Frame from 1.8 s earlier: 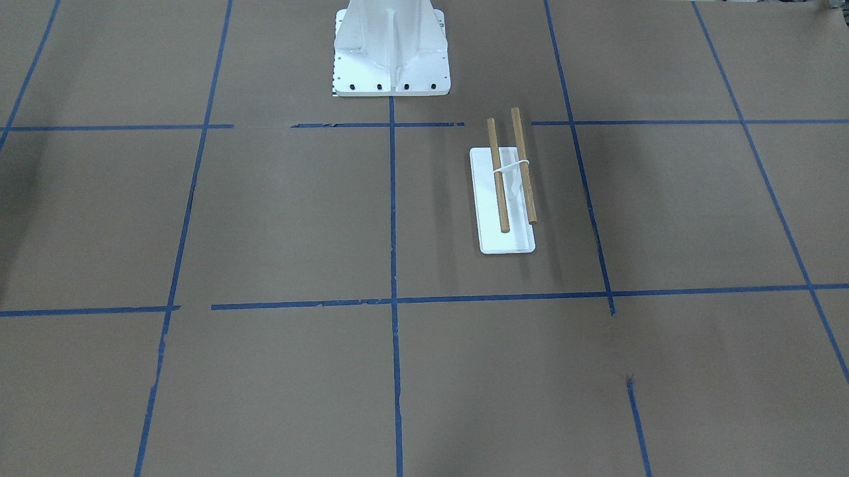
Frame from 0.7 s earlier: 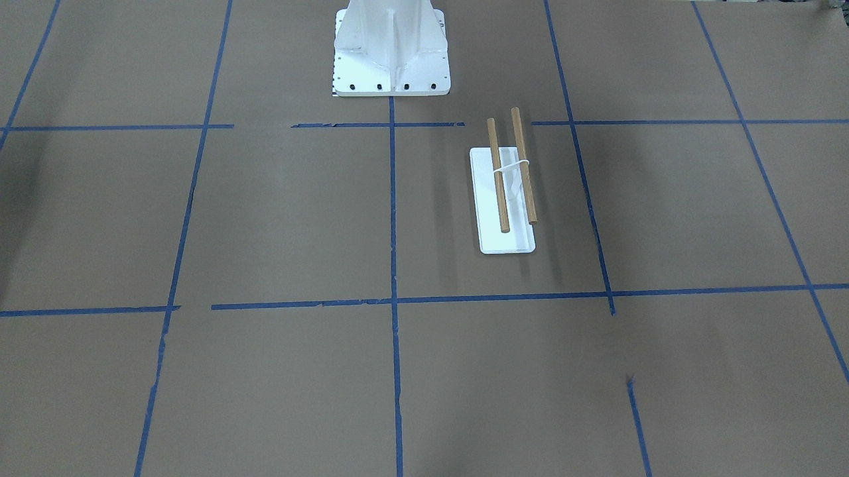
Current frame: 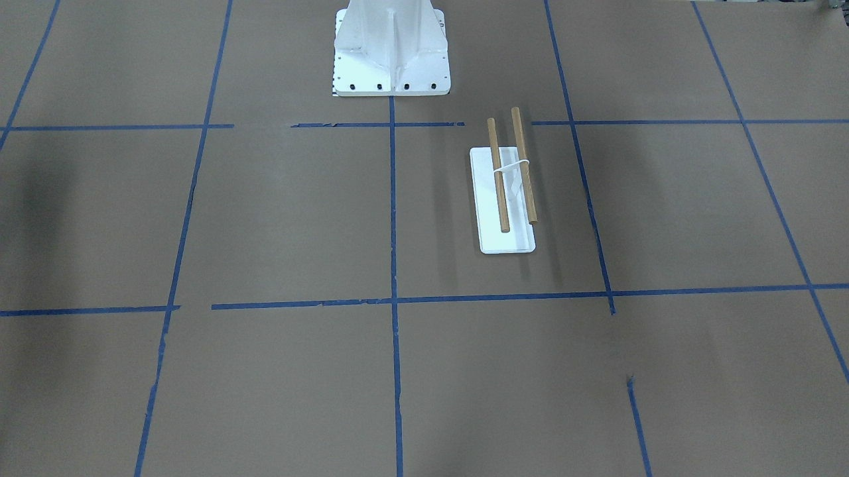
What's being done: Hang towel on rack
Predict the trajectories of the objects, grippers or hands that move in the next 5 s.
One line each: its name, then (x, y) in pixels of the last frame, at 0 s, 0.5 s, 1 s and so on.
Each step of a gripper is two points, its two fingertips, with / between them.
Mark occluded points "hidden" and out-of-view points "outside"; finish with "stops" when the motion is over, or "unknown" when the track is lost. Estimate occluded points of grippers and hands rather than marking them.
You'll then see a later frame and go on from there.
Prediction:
purple towel: hidden hidden (201, 168) (288, 146) (340, 138) (370, 140) (383, 145) (390, 142) (396, 139) stops
robot's left gripper: outside outside/(845, 187) (812, 203)/(774, 197) (699, 188)/(668, 192) (607, 171)/(571, 178) (528, 140)/(490, 155) (461, 107)/(423, 128) (440, 96)/(401, 118) (424, 93)/(388, 111) (412, 94)/(390, 105) (402, 100)/(401, 100)
robot's right gripper: outside outside (160, 112)/(158, 113) (277, 81)/(275, 82) (341, 73)/(339, 74) (370, 74)/(369, 76) (381, 76)/(380, 77) (394, 71)/(393, 72) (401, 68)/(400, 69) stops

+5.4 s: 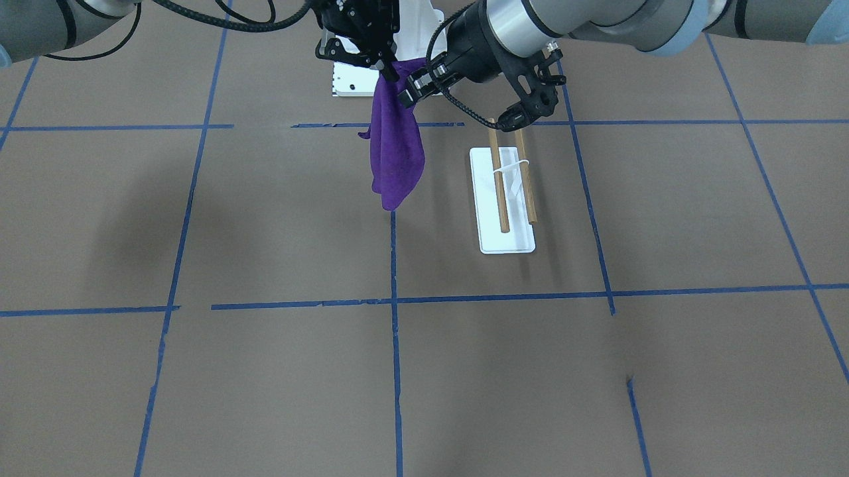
purple towel: (397, 138) (411, 148) (425, 159) (439, 169) (489, 174) (538, 179) (525, 186) (513, 192) stops
robot's left gripper: (403, 100)/(402, 101) (403, 100)/(402, 100) (412, 107)/(411, 107) (461, 109)/(460, 110) (539, 143)/(538, 143) (624, 166)/(623, 166) (640, 174)/(624, 177) (666, 178)/(628, 181) (799, 222)/(748, 212) outside outside
robot's right gripper: (400, 74)/(397, 78) (406, 59)/(377, 92) (331, 52)/(283, 97) (227, 107)/(165, 143) (201, 136)/(136, 168) (195, 140)/(129, 171) (184, 142)/(118, 172) (133, 161)/(64, 186) (3, 212)/outside outside outside

